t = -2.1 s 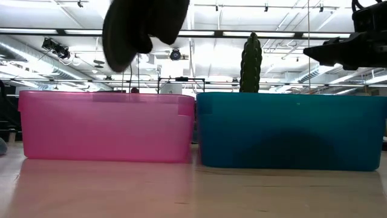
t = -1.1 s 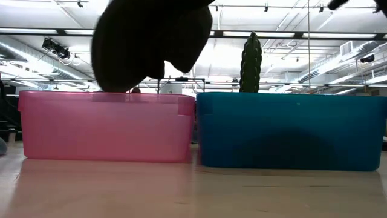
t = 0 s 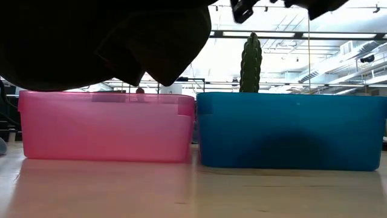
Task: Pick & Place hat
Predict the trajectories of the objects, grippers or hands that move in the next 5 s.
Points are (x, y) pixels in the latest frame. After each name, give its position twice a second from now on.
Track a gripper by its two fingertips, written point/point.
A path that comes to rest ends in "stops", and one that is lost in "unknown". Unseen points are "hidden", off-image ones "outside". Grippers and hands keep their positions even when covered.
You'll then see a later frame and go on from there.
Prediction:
dark gray baseball cap: (103, 29) (102, 29) (103, 30) (112, 33) (165, 39) (244, 48) (262, 55) (255, 91) (252, 99) stops
robot's left gripper: (109, 3)/(109, 3) (110, 2)/(110, 1) (115, 5)/(115, 4) (122, 10)/(121, 8) (138, 0)/outside outside outside outside outside outside outside
robot's right gripper: outside outside/(187, 18) outside/(185, 5) outside outside (283, 15)/(282, 16) (285, 3)/(285, 3) (287, 77)/(286, 77) (273, 87)/(268, 89) (276, 81)/(262, 89) (282, 50)/(266, 66)

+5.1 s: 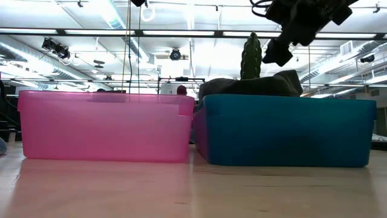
robot's left gripper: outside outside (151, 4)/outside (152, 5)/outside (152, 5)/outside (146, 9)/outside (144, 11)/outside (16, 43)/outside outside outside outside
robot's right gripper: (276, 42)/(262, 60) (264, 21)/(255, 42) outside outside outside (317, 33)/(300, 40) (308, 55)/(295, 60) stops

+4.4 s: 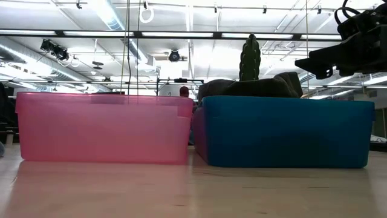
blue-gray sock: (1, 149) (1, 149) (1, 149) (5, 107) (9, 64) (28, 31) (95, 44) (122, 82) (118, 136) stops
robot's left gripper: outside outside outside outside outside (30, 5)/(28, 5) (137, 30)/(137, 30) (139, 62)/(139, 62) (141, 63)/(138, 64) (169, 72)/(165, 73) (181, 80)/(178, 80)

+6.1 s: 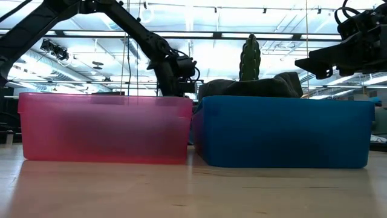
blue denim baseball cap: (184, 130) (182, 118) (174, 100) (159, 74) (144, 48) (145, 86) (144, 101) stops
robot's left gripper: (184, 122)/(182, 123) (180, 116)/(180, 116) (175, 74)/(175, 74) (161, 32)/(161, 32) (148, 29)/(148, 29) (151, 65)/(151, 65) (149, 75)/(149, 75) (159, 74)/(159, 75) (157, 69)/(158, 71) (195, 66)/(200, 65) (220, 54)/(225, 51)

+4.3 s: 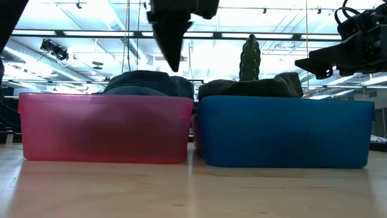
robot's left gripper: (174, 69)/(175, 70) (217, 56)/(223, 53) (216, 43)/(221, 39) (177, 32)/(179, 29) (123, 10)/(122, 2) outside (119, 7)/outside (120, 21)/(115, 12) (124, 23)/(119, 13) (112, 29)/(107, 21) (103, 24)/(98, 15)

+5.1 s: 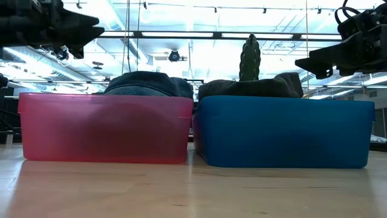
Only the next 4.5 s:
robot's left gripper: (105, 29)/(100, 21) (108, 43)/(104, 37) (107, 63)/(103, 59) (108, 61)/(104, 57) stops

